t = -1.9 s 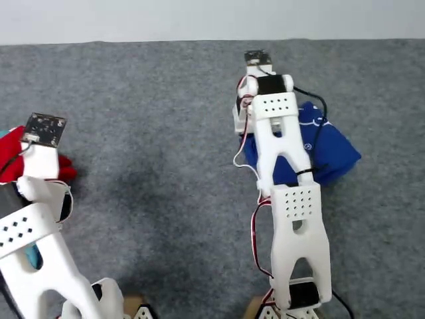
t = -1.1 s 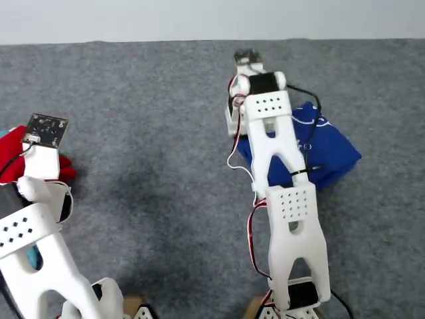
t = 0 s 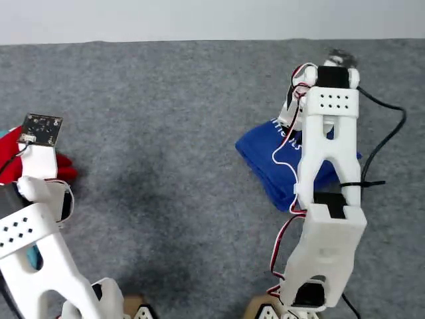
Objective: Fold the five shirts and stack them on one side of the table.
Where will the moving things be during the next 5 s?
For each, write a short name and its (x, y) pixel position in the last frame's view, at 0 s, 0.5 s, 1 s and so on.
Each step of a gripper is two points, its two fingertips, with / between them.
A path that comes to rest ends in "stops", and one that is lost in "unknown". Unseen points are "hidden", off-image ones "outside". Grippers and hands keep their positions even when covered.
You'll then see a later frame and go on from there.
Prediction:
folded blue shirt: (297, 156) (297, 156) (300, 154) (302, 152) (328, 158) (383, 176) (405, 192) stops
right gripper: (296, 140)/(317, 144) (287, 155)/(317, 167) (293, 157)/(316, 167) (301, 155)/(314, 161) (337, 159)/(343, 163) (405, 173)/(410, 178) (424, 187)/(424, 196) (424, 186)/(424, 201) outside outside outside

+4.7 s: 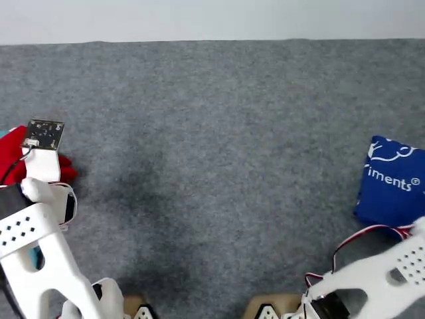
red shirt: (28, 182) (28, 182) (28, 182) (28, 182) (27, 183) (26, 183) (25, 183) (25, 183) (51, 163) (127, 159) (159, 167)
left gripper: (59, 203)/(49, 201) (59, 203)/(49, 201) (50, 201)/(36, 197) (41, 199)/(23, 193) (30, 194)/(9, 187) (15, 181)/(1, 175) (11, 172)/(4, 169) (9, 164)/(4, 162) (40, 140)/(35, 138) (129, 136)/(123, 134) (172, 147)/(155, 139)
right gripper: outside outside outside outside (351, 202)/(362, 203) (344, 206)/(354, 207) (344, 206)/(354, 207) (344, 206)/(354, 207) (344, 206)/(354, 207) (344, 206)/(354, 207) (331, 203)/(342, 203)

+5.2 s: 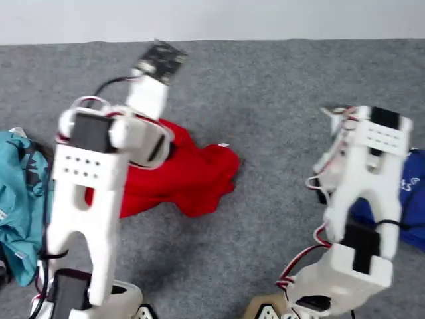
red shirt: (154, 169) (154, 169) (154, 169) (154, 169) (154, 169) (154, 169) (154, 169) (181, 153) (220, 148) (227, 150) (233, 152)
left gripper: (171, 150)/(147, 138) (104, 146)/(81, 142) (91, 161)/(70, 159) (95, 169)/(74, 165) (88, 174)/(70, 171) (73, 179)/(58, 177) (76, 183)/(66, 181) (77, 183)/(68, 181) (92, 179)/(81, 177) (81, 181)/(71, 179) (71, 183)/(61, 181)
right gripper: (323, 201)/(333, 201) (256, 168)/(269, 162) (225, 157)/(237, 150) (233, 154)/(245, 148) (223, 159)/(236, 152) (201, 170)/(216, 159) (211, 171)/(217, 167) (238, 110)/(244, 107) (271, 97)/(278, 94) (255, 115)/(264, 109) (238, 132)/(251, 124)

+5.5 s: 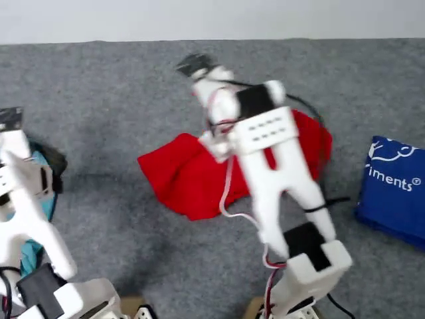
red shirt: (239, 154) (240, 154) (240, 154) (240, 154) (235, 152) (247, 156) (265, 168) (279, 182) (280, 187) (282, 189) (282, 189)
left gripper: (61, 185)/(51, 183) (54, 190)/(45, 189) (53, 191)/(44, 190) (53, 191)/(44, 190) (61, 186)/(51, 185) (73, 183)/(62, 181) (106, 170)/(95, 167) (152, 151)/(138, 146) (189, 138)/(172, 130) (213, 147)/(196, 135) (215, 155)/(202, 144)
right gripper: (222, 150)/(238, 138) (162, 180)/(175, 164) (149, 192)/(162, 175) (152, 177)/(159, 169) (139, 152)/(144, 147) (183, 169)/(188, 164) (253, 197)/(258, 192) (316, 220)/(322, 216) (330, 229)/(336, 225) (340, 230)/(345, 226) (340, 230)/(345, 226)

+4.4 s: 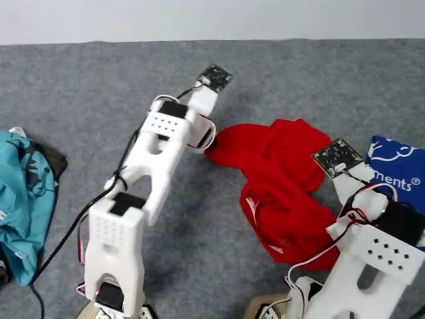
red shirt: (282, 189) (282, 189) (282, 189) (282, 182) (281, 163) (258, 140) (241, 138) (232, 167) (224, 197) (220, 209) (220, 209)
left gripper: (212, 145)/(195, 134) (215, 156)/(201, 143) (216, 155)/(208, 147) (208, 133)/(204, 129) (189, 80)/(184, 76) (143, 49)/(136, 42) (114, 55)/(106, 47) (110, 117)/(103, 111) (105, 180)/(100, 175) (107, 206)/(101, 201) (113, 207)/(103, 201)
right gripper: (340, 230)/(345, 226) (340, 230)/(345, 226) (340, 230)/(345, 226) (344, 212)/(350, 208) (355, 166)/(361, 162) (383, 111)/(390, 108) (389, 96)/(396, 93) (361, 141)/(368, 138) (333, 186)/(339, 182) (309, 194)/(318, 190) (289, 179)/(302, 174)

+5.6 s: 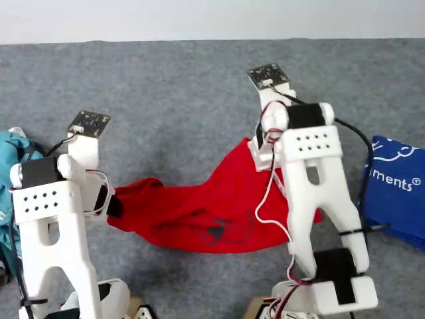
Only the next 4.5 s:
left gripper: (121, 209)/(106, 201) (133, 212)/(112, 201) (136, 211)/(113, 199) (133, 209)/(112, 197) stops
right gripper: (264, 161)/(283, 154) (261, 171)/(279, 165) (258, 183)/(275, 175) (254, 193)/(270, 181) (249, 188)/(266, 175) (246, 184)/(262, 169) (247, 187)/(262, 172) (254, 191)/(267, 175) (255, 190)/(266, 176) (252, 187)/(262, 175)

